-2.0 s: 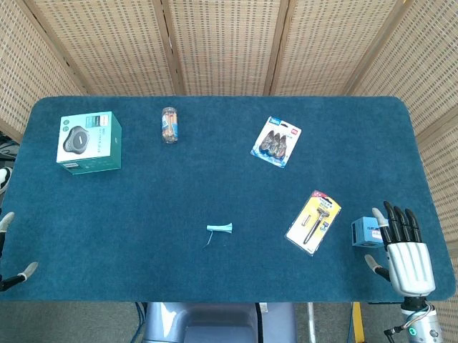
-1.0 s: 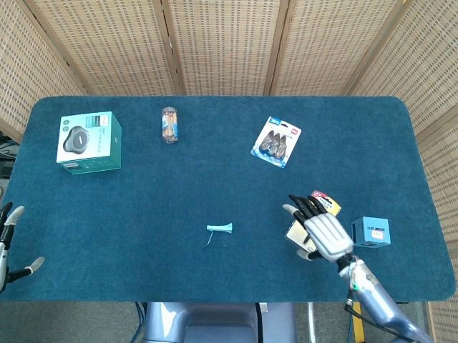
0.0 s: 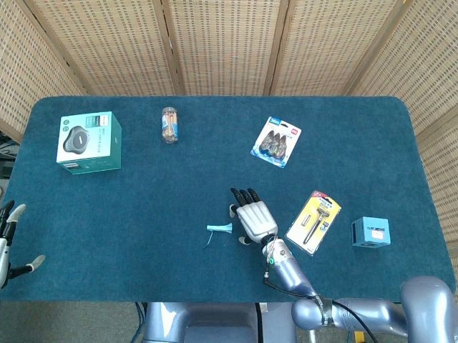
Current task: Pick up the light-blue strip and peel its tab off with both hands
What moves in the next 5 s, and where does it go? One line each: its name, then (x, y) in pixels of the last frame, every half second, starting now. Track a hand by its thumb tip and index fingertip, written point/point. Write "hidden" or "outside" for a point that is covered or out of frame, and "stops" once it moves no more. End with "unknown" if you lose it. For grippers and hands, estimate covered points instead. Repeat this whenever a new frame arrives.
light-blue strip: (220, 228) (220, 228) (220, 228) (220, 228) (219, 229) (213, 230) (208, 232) (209, 226) (211, 221) (210, 216) (211, 214)
thin light-blue tab: (209, 239) (209, 239) (209, 239) (209, 239) (208, 242) (202, 242) (196, 244) (196, 237) (198, 230) (198, 225) (198, 226)
left robot hand: (44, 256)/(25, 205) (44, 255)/(24, 204) (43, 254)/(22, 203) (45, 254)/(25, 203) (45, 254)/(27, 203) (50, 246)/(48, 199) (61, 235)/(99, 208) (82, 231)/(122, 218) (113, 230)/(146, 232) (152, 229)/(185, 248) (170, 231)/(203, 254)
right robot hand: (240, 239)/(232, 216) (233, 239)/(225, 217) (227, 237)/(223, 221) (226, 232)/(225, 225) (226, 232)/(225, 226) (221, 233)/(220, 228) (216, 235)/(216, 229) (216, 230)/(216, 223) (217, 225)/(218, 219) (217, 220)/(218, 214) (218, 218)/(219, 212)

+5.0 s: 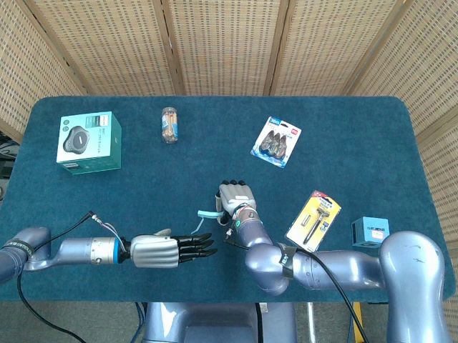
light-blue strip: (211, 214) (213, 213) (217, 212) (217, 214) (219, 214) (220, 214) (222, 215) (222, 215) (223, 216) (225, 214) (230, 210)
thin light-blue tab: (198, 226) (200, 223) (204, 223) (203, 225) (205, 226) (207, 224) (208, 226) (208, 226) (211, 227) (212, 225) (205, 221)
left robot hand: (170, 231)/(203, 254) (182, 232)/(213, 250) (186, 229)/(212, 247) (190, 227)/(212, 238) (197, 231)/(212, 239) (198, 229)/(210, 236) (200, 227)/(210, 234) (203, 228)/(210, 234) (208, 230)/(210, 234) (208, 230)/(210, 234) (201, 226)/(202, 230)
right robot hand: (218, 218)/(219, 212) (220, 217)/(221, 211) (224, 216)/(225, 210) (224, 219)/(225, 212) (227, 218)/(227, 212) (228, 218)/(228, 212) (229, 219)/(230, 213) (229, 219)/(230, 213) (231, 219)/(231, 214) (232, 218)/(233, 212) (237, 215)/(238, 208)

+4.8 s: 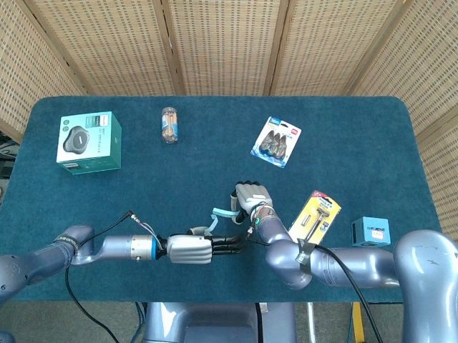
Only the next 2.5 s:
light-blue strip: (226, 213) (236, 207) (244, 208) (242, 214) (240, 229) (239, 230)
thin light-blue tab: (213, 224) (194, 217) (166, 212) (150, 222) (148, 229) (148, 229)
left robot hand: (208, 229)/(209, 233) (190, 222)/(192, 225) (164, 215)/(166, 218) (145, 213)/(158, 212) (126, 199)/(147, 188) (79, 189)/(89, 149)
right robot hand: (233, 217)/(234, 211) (242, 211)/(243, 205) (250, 212)/(251, 206) (249, 217)/(249, 211) (245, 224)/(240, 182) (265, 206)/(255, 158)

